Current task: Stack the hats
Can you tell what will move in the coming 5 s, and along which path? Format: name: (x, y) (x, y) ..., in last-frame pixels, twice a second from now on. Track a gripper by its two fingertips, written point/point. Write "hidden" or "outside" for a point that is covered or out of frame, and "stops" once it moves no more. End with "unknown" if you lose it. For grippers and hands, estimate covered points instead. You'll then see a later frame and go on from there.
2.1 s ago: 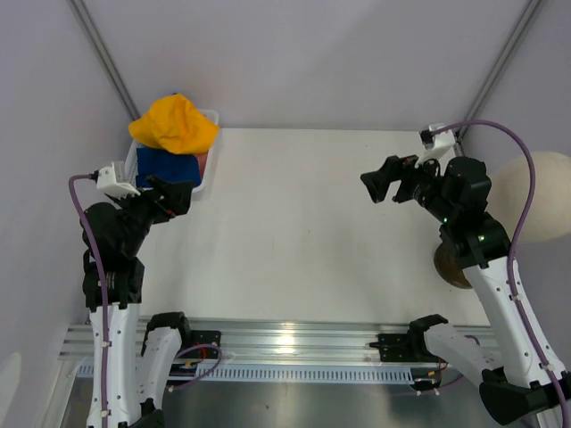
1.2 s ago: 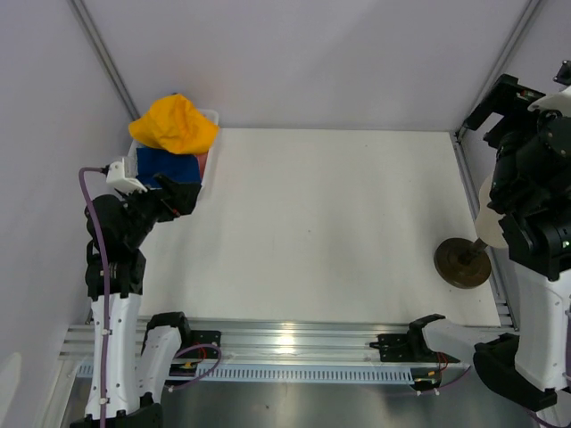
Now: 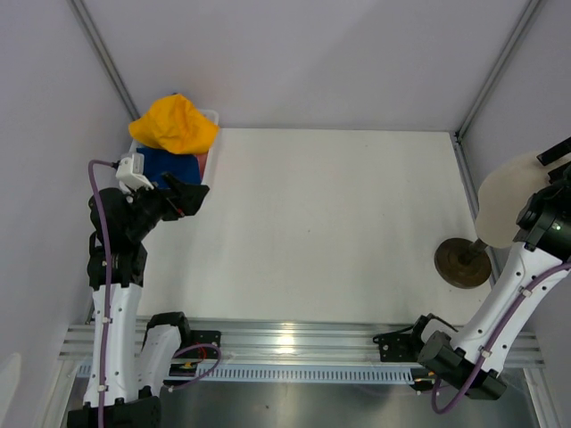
mannequin head on wooden stand: (513, 211) (489, 203) (453, 191) (403, 180) (342, 175) (301, 177) stops
yellow bucket hat: (174, 126) (174, 126) (174, 126) (174, 126) (174, 126) (174, 126) (174, 126) (174, 126) (175, 126) (178, 122) (187, 83)
robot's left gripper: (181, 190)/(206, 186) (181, 190)/(206, 186) (182, 191)/(207, 187) (182, 191)/(207, 187) (181, 191)/(206, 186) (179, 194)/(204, 186) (154, 170)/(181, 154) (155, 137)/(178, 120) (155, 127)/(174, 117) (167, 111)/(167, 111) (151, 44)/(151, 44)
robot's right gripper: (569, 151)/outside (544, 144)/outside (491, 128)/(523, 151) (423, 114)/(454, 129) (347, 111)/(377, 121) (298, 114)/(329, 118) (372, 99)/(410, 101) (387, 164)/(421, 169) (387, 181)/(420, 184) (385, 199)/(416, 202) (389, 148)/(420, 157)

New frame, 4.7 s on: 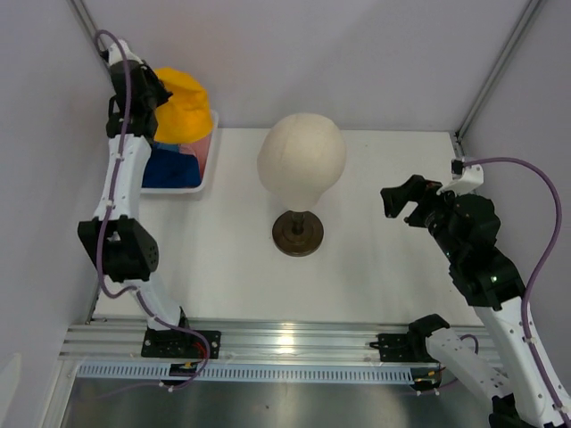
yellow bucket hat: (174, 107) (198, 63) (243, 74) (279, 96) (289, 117) (298, 137) (305, 146) (305, 153) stops
robot's left gripper: (161, 85)/(161, 85) (171, 30)/(171, 30) (230, 32)/(230, 32) (266, 49)/(266, 49) (307, 97)/(307, 97) (267, 107)/(267, 107) (274, 126)/(274, 126) (260, 137)/(273, 132) (203, 165)/(216, 150) (240, 161)/(248, 149) (255, 153)/(258, 146)
robot's right gripper: (384, 189)/(415, 194) (383, 123)/(410, 129) (379, 119)/(399, 124) (387, 123)/(404, 128) (364, 143)/(377, 153) (367, 151)/(378, 165) (346, 152)/(351, 161) (358, 159)/(358, 159) (351, 169)/(351, 169) (346, 172)/(346, 172) (344, 172)/(344, 172)

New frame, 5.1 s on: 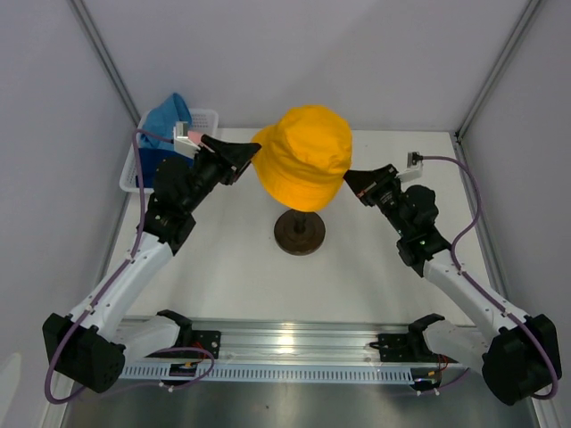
mannequin head on wooden stand: (304, 176) (303, 176) (298, 176) (293, 177) (288, 175) (285, 178) (284, 174) stops
yellow bucket hat: (304, 157) (302, 157) (296, 158) (290, 160) (281, 158) (277, 164) (279, 156) (279, 156) (281, 154) stops
robot's left gripper: (255, 152)/(258, 144) (254, 148)/(254, 148) (246, 153)/(246, 153) (242, 159)/(242, 159) (238, 167)/(238, 167) (235, 177)/(235, 177) (243, 168)/(243, 168) (239, 170)/(239, 170) (244, 166)/(244, 166) stops
robot's right gripper: (343, 171)/(343, 171) (342, 171)/(342, 171) (335, 173)/(335, 173) (334, 173)/(334, 173) (333, 176)/(340, 183) (340, 176)/(349, 187) (326, 181)/(329, 190) (322, 186)/(320, 199) (316, 182)/(311, 195) (315, 181)/(314, 184) (313, 183)/(313, 183)

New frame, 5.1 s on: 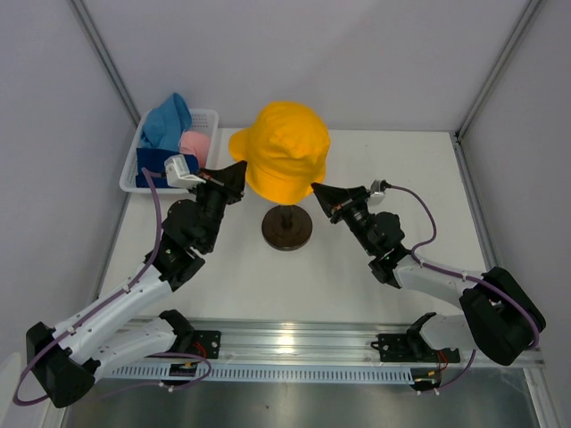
light blue bucket hat: (166, 125) (166, 125) (166, 125) (166, 125) (166, 125) (166, 125) (166, 125) (167, 117) (197, 96) (256, 90) (270, 104)
robot's left gripper: (242, 162)/(242, 162) (234, 168)/(241, 165) (166, 163)/(190, 144) (154, 155)/(176, 135) (155, 130)/(180, 122) (155, 113)/(177, 111) (162, 105)/(167, 105) (168, 111)/(168, 111) (163, 41)/(163, 41) (261, 64)/(261, 64) (279, 96)/(279, 96)
robot's right gripper: (313, 184)/(313, 184) (313, 187)/(314, 196) (381, 173)/(396, 187) (393, 184)/(413, 199) (384, 172)/(402, 186) (377, 155)/(395, 168) (375, 143)/(391, 156) (373, 143)/(388, 156) (379, 122)/(393, 135) (396, 131)/(409, 141) (384, 142)/(390, 155)

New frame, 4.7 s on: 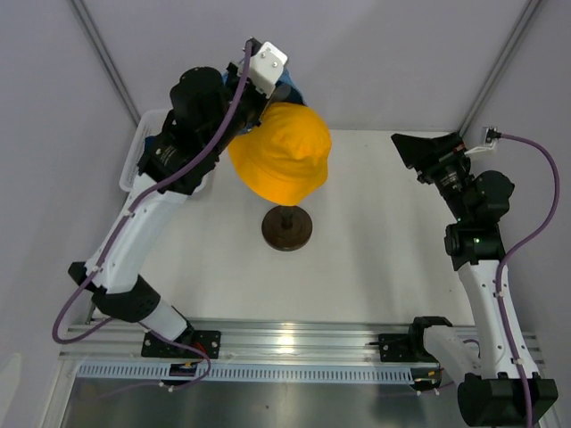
light blue bucket hat: (261, 100) (277, 108) (291, 114) (294, 122) (295, 127) (297, 131) (299, 135) stops
robot's left gripper: (267, 79)/(267, 79) (308, 109)/(308, 109) (336, 139)/(336, 139) (337, 157)/(337, 157) (333, 163)/(333, 163) (325, 172)/(325, 173) (224, 145)/(260, 152) (209, 147)/(227, 135) (242, 159)/(251, 144) (249, 156)/(252, 146) (247, 157)/(249, 147)
robot's right gripper: (395, 134)/(407, 146) (380, 138)/(383, 151) (372, 140)/(363, 155) (361, 144)/(344, 164) (346, 142)/(329, 164) (342, 150)/(342, 150) (340, 158)/(340, 158) (331, 163)/(331, 163) stops

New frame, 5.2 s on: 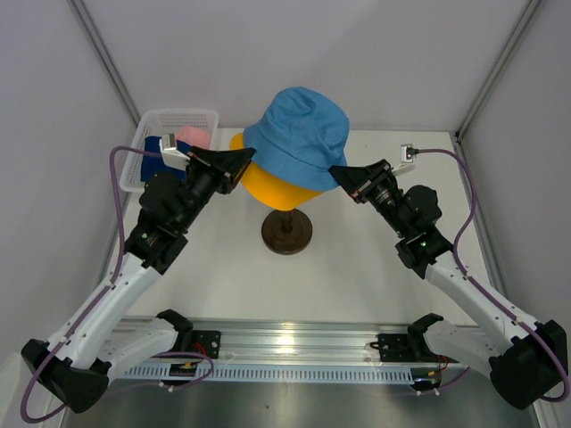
mannequin head on wooden stand: (289, 175) (283, 178) (278, 179) (272, 179) (270, 179) (266, 178) (264, 177) (266, 179) (268, 182) (269, 180) (266, 169)
yellow bucket hat: (285, 158) (278, 162) (271, 165) (264, 164) (262, 163) (258, 162) (256, 161) (259, 164) (263, 167) (263, 166) (258, 151)
light blue bucket hat: (298, 140) (290, 145) (281, 150) (273, 148) (269, 148) (264, 149) (260, 150) (262, 154) (265, 159) (265, 158) (261, 145)
robot's left gripper: (252, 152)/(253, 149) (241, 153)/(241, 153) (238, 164)/(238, 164) (236, 171)/(236, 171) (240, 178)/(240, 178) (231, 179)/(231, 179) (229, 178)/(229, 178) (222, 183)/(222, 183) (223, 185)/(223, 185) (218, 189)/(218, 189) (207, 201)/(213, 199)
robot's right gripper: (330, 167)/(330, 167) (328, 170)/(328, 170) (330, 182)/(338, 196) (347, 167)/(342, 183) (328, 167)/(321, 184) (313, 166)/(309, 175) (306, 169)/(306, 170) (312, 176)/(312, 176) (310, 188)/(310, 188) (305, 186)/(305, 186) (299, 163)/(299, 163)

